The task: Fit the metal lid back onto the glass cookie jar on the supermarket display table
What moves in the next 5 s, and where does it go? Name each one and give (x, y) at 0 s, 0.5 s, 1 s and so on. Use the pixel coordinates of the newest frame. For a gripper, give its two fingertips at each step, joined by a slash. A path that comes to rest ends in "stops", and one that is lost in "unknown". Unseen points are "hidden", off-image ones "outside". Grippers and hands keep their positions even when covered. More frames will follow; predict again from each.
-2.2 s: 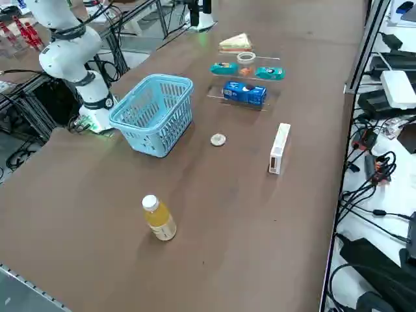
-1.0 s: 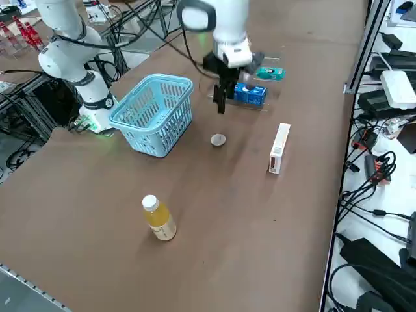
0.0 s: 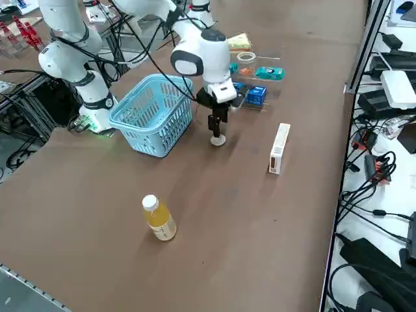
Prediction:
round metal lid with knob: (218, 139) (218, 139) (218, 139) (218, 139) (218, 139) (218, 139) (218, 139) (218, 140) (220, 135) (229, 117) (238, 98)
gripper: (216, 137)/(225, 122) (213, 146)/(222, 132) (211, 147)/(219, 133) (212, 147)/(219, 135) (212, 147)/(219, 135) (213, 146)/(219, 136) (214, 144)/(219, 135) (215, 144)/(219, 136) (216, 142)/(218, 138) (219, 136)/(221, 132) (235, 103)/(236, 99)

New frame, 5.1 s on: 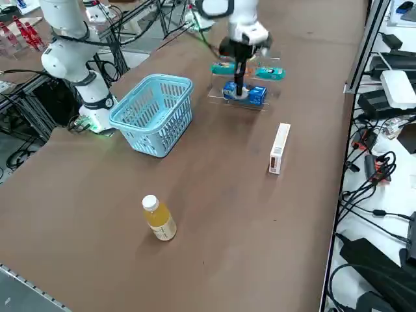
round metal lid with knob: (240, 94) (245, 63) (246, 56) stops
gripper: (239, 94)/(240, 90) (247, 59)/(248, 56) (247, 48)/(248, 46) (247, 50)/(248, 47) (246, 56)/(246, 53) stops

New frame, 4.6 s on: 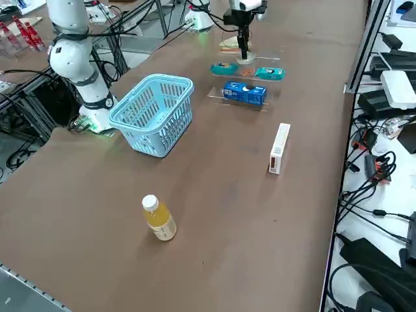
gripper: (245, 58)/(246, 55) (245, 59)/(246, 55) (245, 59)/(246, 55) (244, 58)/(245, 54) (243, 58)/(245, 53) (243, 53)/(245, 48) (244, 44)/(247, 38) (239, 27)/(243, 17) (221, 17)/(227, 6) (194, 10)/outside (188, 1)/outside

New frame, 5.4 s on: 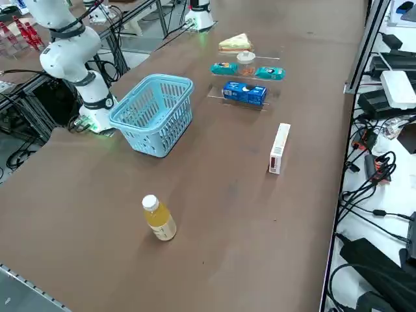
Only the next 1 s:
gripper: (194, 8)/outside (203, 23)/(213, 11) (199, 28)/(211, 15)

